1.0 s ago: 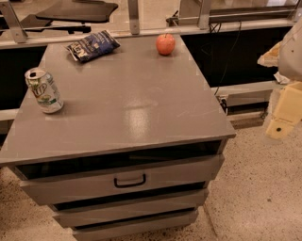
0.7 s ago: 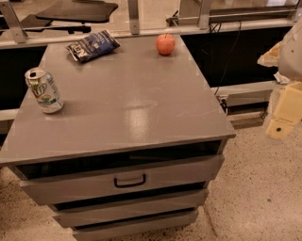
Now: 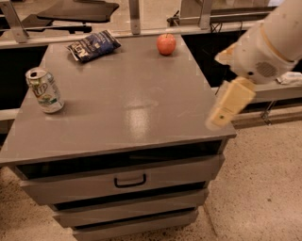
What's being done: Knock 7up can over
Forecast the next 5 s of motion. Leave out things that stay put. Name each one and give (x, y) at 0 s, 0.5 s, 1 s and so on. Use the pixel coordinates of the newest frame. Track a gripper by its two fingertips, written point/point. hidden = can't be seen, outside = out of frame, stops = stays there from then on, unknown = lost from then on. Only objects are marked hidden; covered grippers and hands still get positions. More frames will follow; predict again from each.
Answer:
silver and green 7up can: (45, 91) (45, 91) (45, 91) (45, 91) (45, 91) (45, 91) (45, 91) (43, 92) (38, 95) (56, 83) (75, 71)
robot gripper with yellow fingers: (211, 127)/(217, 58) (151, 115)/(165, 52) (130, 112)/(147, 50) (115, 112)/(134, 51) (78, 117)/(104, 58) (41, 121)/(73, 65) (23, 124)/(56, 71) (22, 118)/(48, 75) (23, 105)/(35, 85) (44, 93)/(53, 74) (65, 81)/(71, 63)

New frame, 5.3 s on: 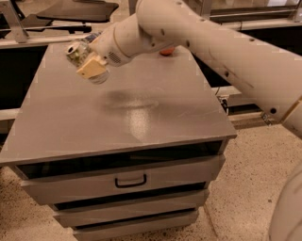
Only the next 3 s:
silver and green 7up can: (87, 63) (102, 67) (105, 81) (100, 87) (95, 88) (90, 82) (88, 72)
robot gripper with yellow fingers: (79, 73)/(83, 56) (97, 79)/(99, 62) (103, 94)/(104, 75) (100, 101)/(100, 81) (101, 109)/(97, 75) (106, 113)/(99, 64) (112, 112)/(112, 58)

